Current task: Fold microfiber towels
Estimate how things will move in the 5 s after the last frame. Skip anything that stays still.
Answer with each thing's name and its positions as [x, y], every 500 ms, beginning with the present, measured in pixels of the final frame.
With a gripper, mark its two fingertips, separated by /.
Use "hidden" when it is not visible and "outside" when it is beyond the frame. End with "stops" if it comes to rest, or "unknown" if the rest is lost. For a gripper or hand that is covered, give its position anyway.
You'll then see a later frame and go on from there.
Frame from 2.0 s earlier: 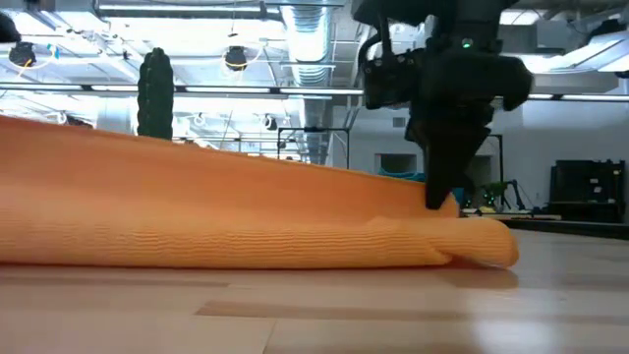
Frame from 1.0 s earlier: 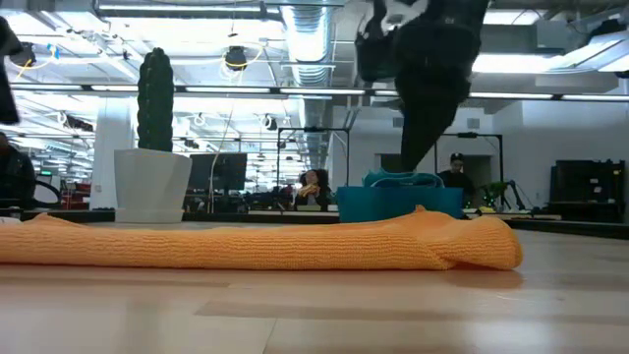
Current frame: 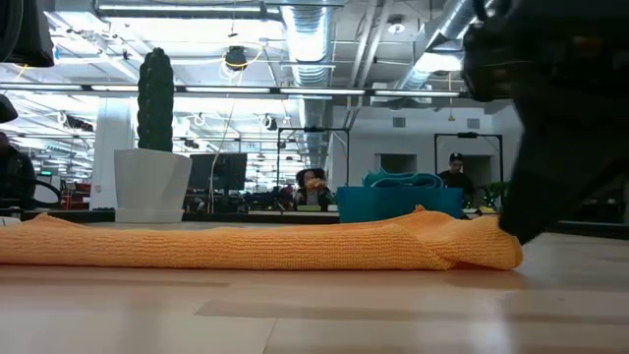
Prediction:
orange microfiber towel: [241, 244] [243, 244] [252, 246] [261, 247] [261, 247] [261, 247] [261, 247] [259, 247] [248, 247] [241, 246] [235, 248]
robot's left gripper: outside outside outside outside [115, 93]/[115, 90] [79, 223]/[79, 223] [51, 256]/[51, 256] [46, 259]/[46, 259] [79, 120]/[79, 119] outside outside
robot's right gripper: [505, 237]/[513, 245] [504, 247]/[507, 251] [542, 266]/[542, 266] [520, 173]/[519, 179] [415, 188]/[429, 197] [419, 241]/[427, 242] [415, 183]/[421, 186] [491, 243]/[492, 245] [476, 261]/[477, 262] [462, 256]/[464, 257] [381, 165]/[381, 167]

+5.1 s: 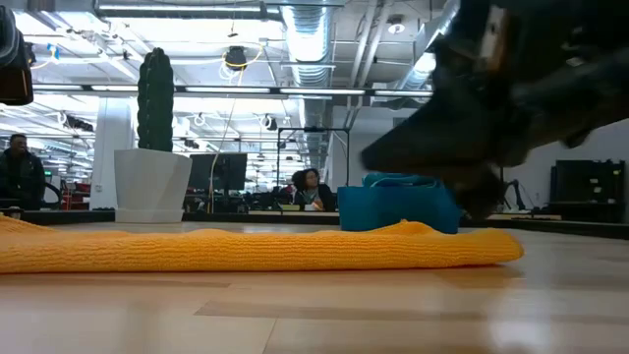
orange microfiber towel: [234, 248] [237, 247] [245, 246] [255, 244] [256, 242] [255, 241] [254, 241] [255, 241] [261, 242] [266, 242] [270, 242]
robot's left gripper: outside outside outside [65, 276]/[65, 276] [75, 192]/[75, 192] [242, 177]/[242, 177] [236, 254]/[236, 254] [227, 272]/[227, 272] [223, 278]/[223, 278] [221, 279]/[221, 279] [233, 224]/[233, 224]
robot's right gripper: [364, 174]/[364, 176] [361, 264]/[362, 265] [365, 173]/[364, 174] [360, 271]/[359, 270] [358, 282]/[359, 281] [348, 276]/[349, 275] [348, 269]/[348, 269] [406, 220]/[407, 219] [463, 242]/[463, 242] [519, 272]/[520, 271] [531, 217]/[532, 217]

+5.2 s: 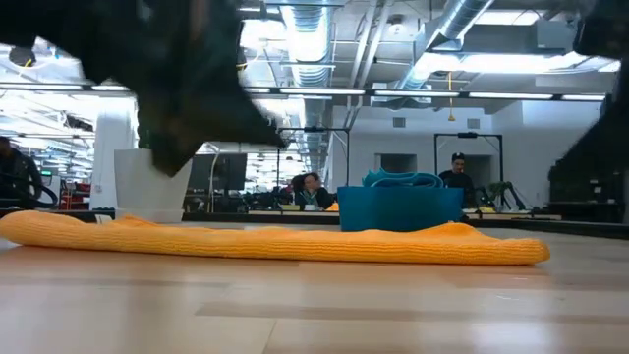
orange microfiber towel: [271, 242] [271, 242] [271, 242] [271, 242] [272, 242] [271, 237] [270, 230] [269, 224] [262, 221] [262, 221] [316, 216]
robot's left gripper: [288, 147]/[288, 147] [349, 170]/[349, 170] [382, 251]/[382, 251] [372, 217]/[372, 217] [357, 256]/[357, 256] [353, 260]/[353, 260] [342, 206]/[342, 206] [249, 233]/[249, 233] [241, 266]/[241, 266] [235, 271]/[235, 271] [219, 249]/[219, 249]
robot's right gripper: [549, 184]/[548, 187] [537, 215]/[524, 214] [547, 280]/[535, 273] [546, 279]/[539, 275] [541, 271]/[537, 269] [483, 187]/[483, 187] [399, 164]/[399, 164] [386, 153]/[386, 153] [325, 134]/[325, 134] [331, 152]/[330, 153] [483, 144]/[480, 145]

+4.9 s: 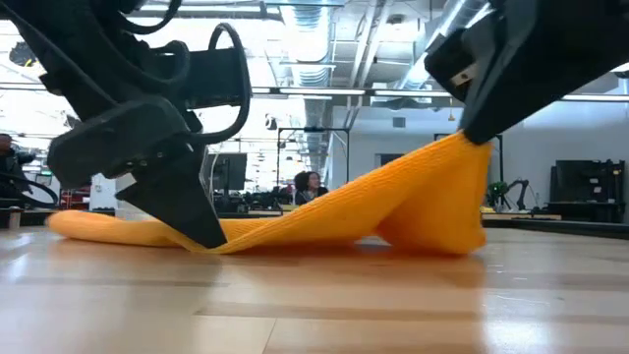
orange microfiber towel: [310, 214] [342, 224] [342, 224] [342, 224] [342, 224] [342, 224] [329, 214] [298, 213] [287, 213] [280, 216] [274, 225]
robot's left gripper: [214, 253]/[214, 253] [323, 105]/[323, 105] [311, 225]/[311, 225] [284, 250]/[284, 250] [297, 213]/[297, 213] [304, 261]/[304, 261] [296, 267]/[296, 267] [285, 268]/[285, 268] [183, 170]/[183, 170] [171, 223]/[171, 224] [172, 224]/[172, 224]
robot's right gripper: [469, 149]/[466, 149] [454, 146]/[451, 147] [458, 145]/[456, 146] [447, 145]/[444, 146] [445, 147]/[443, 148] [447, 148]/[445, 149] [378, 108]/[377, 108] [279, 130]/[279, 130] [249, 133]/[248, 133] [232, 118]/[232, 118] [212, 155]/[212, 155]

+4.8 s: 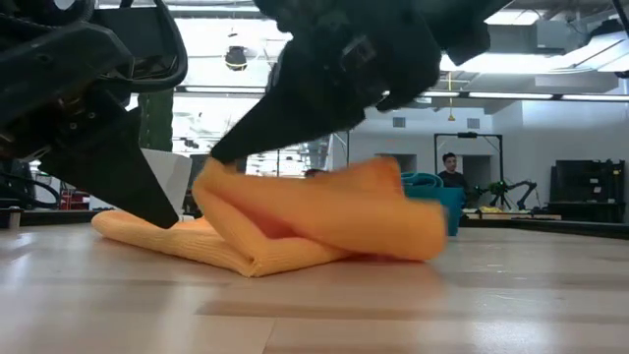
orange microfiber towel: [277, 223] [269, 227] [267, 233] [266, 233] [261, 231] [261, 231] [261, 231] [261, 231] [260, 232] [250, 223] [244, 220]
robot's left gripper: [171, 224]/[171, 224] [170, 226]/[170, 226] [167, 216]/[167, 216] [186, 120]/[186, 120] [211, 121]/[211, 121] [192, 136]/[192, 136] [188, 147]/[188, 147] [184, 151]/[184, 151] stops
robot's right gripper: [216, 160]/[216, 160] [200, 182]/[200, 182] [206, 218]/[207, 218] [202, 188]/[206, 190] [293, 132]/[284, 141] [462, 204]/[415, 195] [413, 246]/[382, 224] [414, 248]/[392, 236] [416, 253]/[414, 252] [341, 190]/[341, 189] [302, 177]/[301, 177]

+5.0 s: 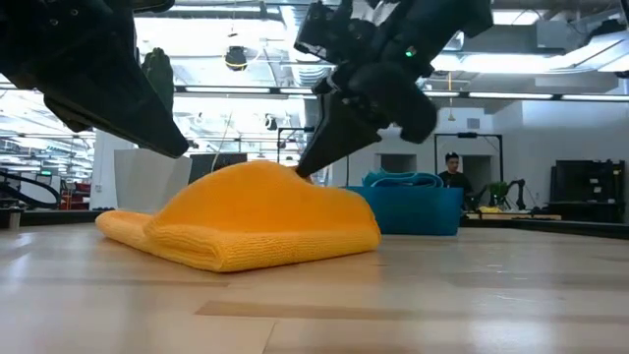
orange microfiber towel: [244, 220] [244, 224] [244, 228] [243, 229] [241, 235] [241, 237] [240, 239] [233, 239] [229, 239] [230, 239] [235, 241]
robot's left gripper: [182, 153]/[182, 153] [196, 141]/[196, 141] [207, 136]/[207, 136] [208, 231]/[208, 231] [228, 234]/[228, 234] [229, 214]/[229, 214] [207, 268]/[207, 268] [202, 257]/[202, 257] [223, 188]/[223, 188] [206, 258]/[206, 258] [206, 252]/[206, 252]
robot's right gripper: [302, 177]/[301, 177] [292, 178]/[291, 176] [279, 104]/[280, 113] [272, 198]/[274, 199] [280, 226]/[282, 226] [284, 232]/[287, 231] [265, 189]/[268, 191] [257, 255]/[261, 255] [248, 240]/[252, 240] [228, 186]/[231, 191] [246, 294]/[250, 293]

